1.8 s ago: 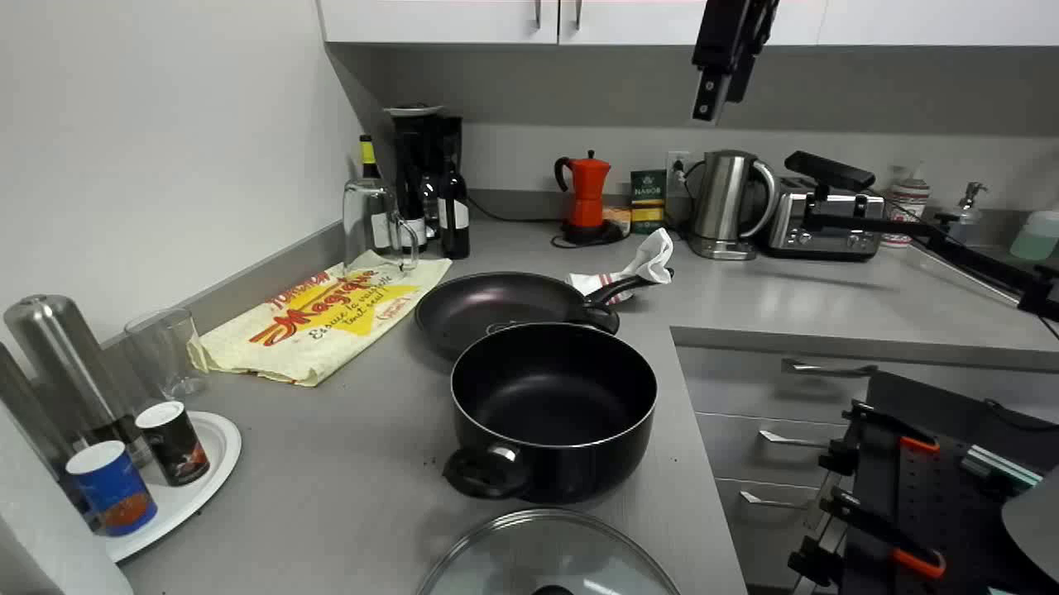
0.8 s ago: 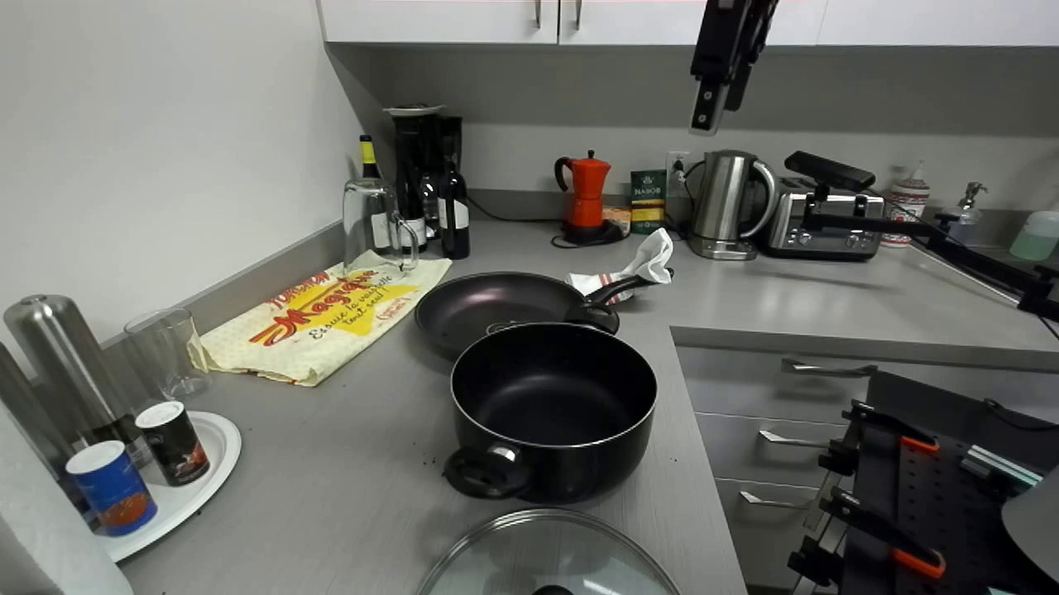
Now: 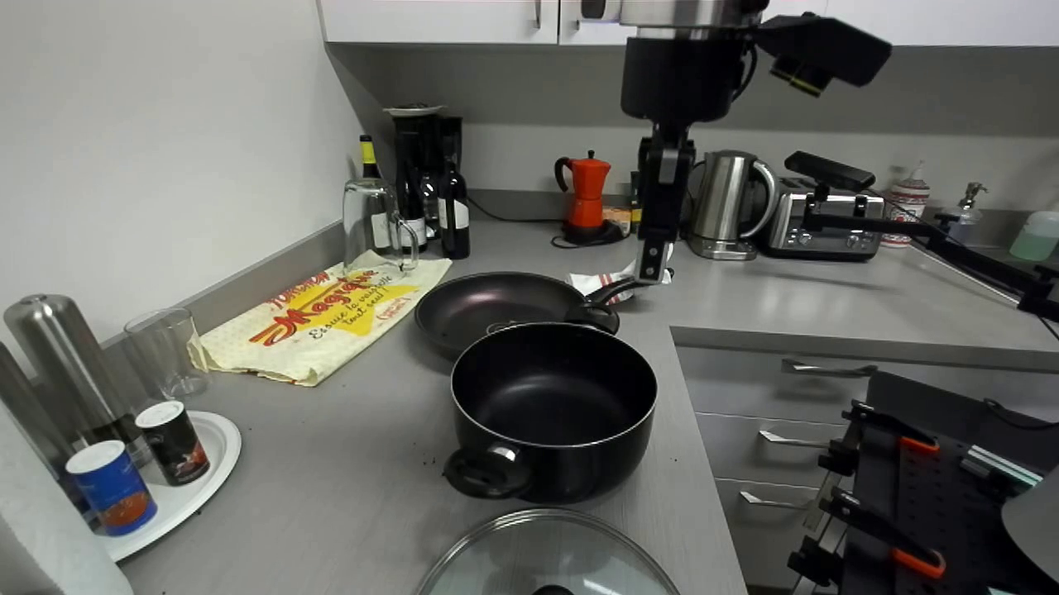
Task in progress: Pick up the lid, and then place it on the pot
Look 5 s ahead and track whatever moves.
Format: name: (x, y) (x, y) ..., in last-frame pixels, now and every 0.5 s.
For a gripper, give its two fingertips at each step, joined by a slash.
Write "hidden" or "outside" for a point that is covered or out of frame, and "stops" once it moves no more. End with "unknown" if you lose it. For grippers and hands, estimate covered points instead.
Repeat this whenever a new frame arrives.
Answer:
glass lid with black knob: (548, 590) (548, 590) (548, 590) (548, 590) (548, 590) (548, 590) (548, 590) (557, 591) (569, 592) (582, 593) (613, 588)
gripper: (649, 231)/(645, 276) (609, 322)/(617, 386) (597, 397)/(611, 477) (587, 471)/(606, 565) (568, 524)/outside (558, 569)/outside outside outside outside outside outside

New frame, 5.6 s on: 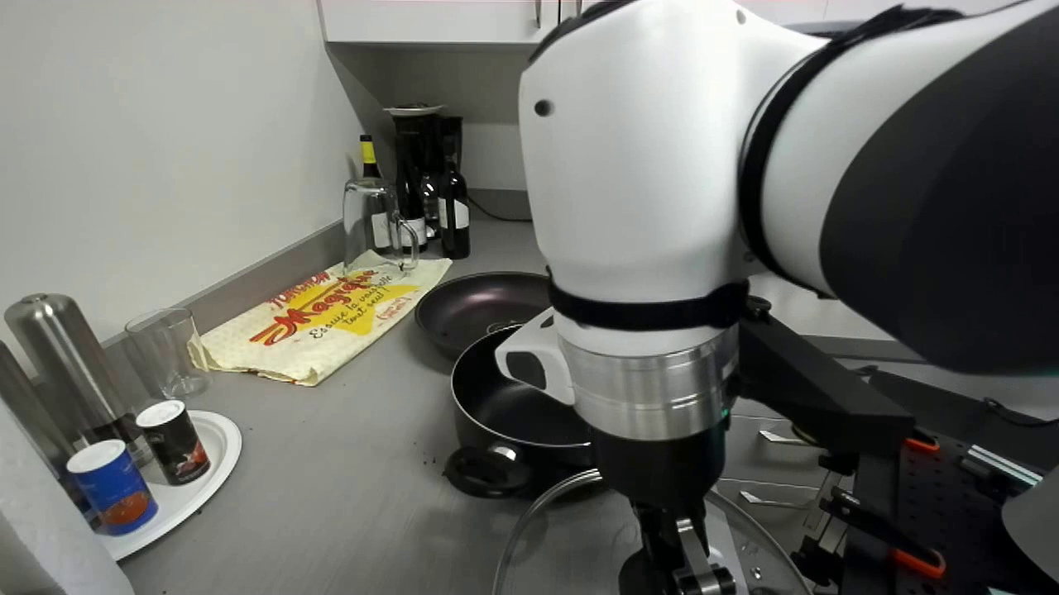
glass lid with black knob: (652, 580) (646, 519) (640, 459) (630, 396) (601, 337) (567, 332) (548, 347) (548, 361) (549, 368) (547, 376) (543, 386)
gripper: (652, 554)/outside (667, 501)/(689, 558) (663, 420)/(677, 464) (634, 335)/(636, 364) (611, 286)/(605, 307) (576, 289)/(567, 306) (558, 305)/(548, 323) (556, 321)/(546, 339) (558, 328)/(548, 346) (557, 329)/(547, 347) (551, 340)/(543, 359)

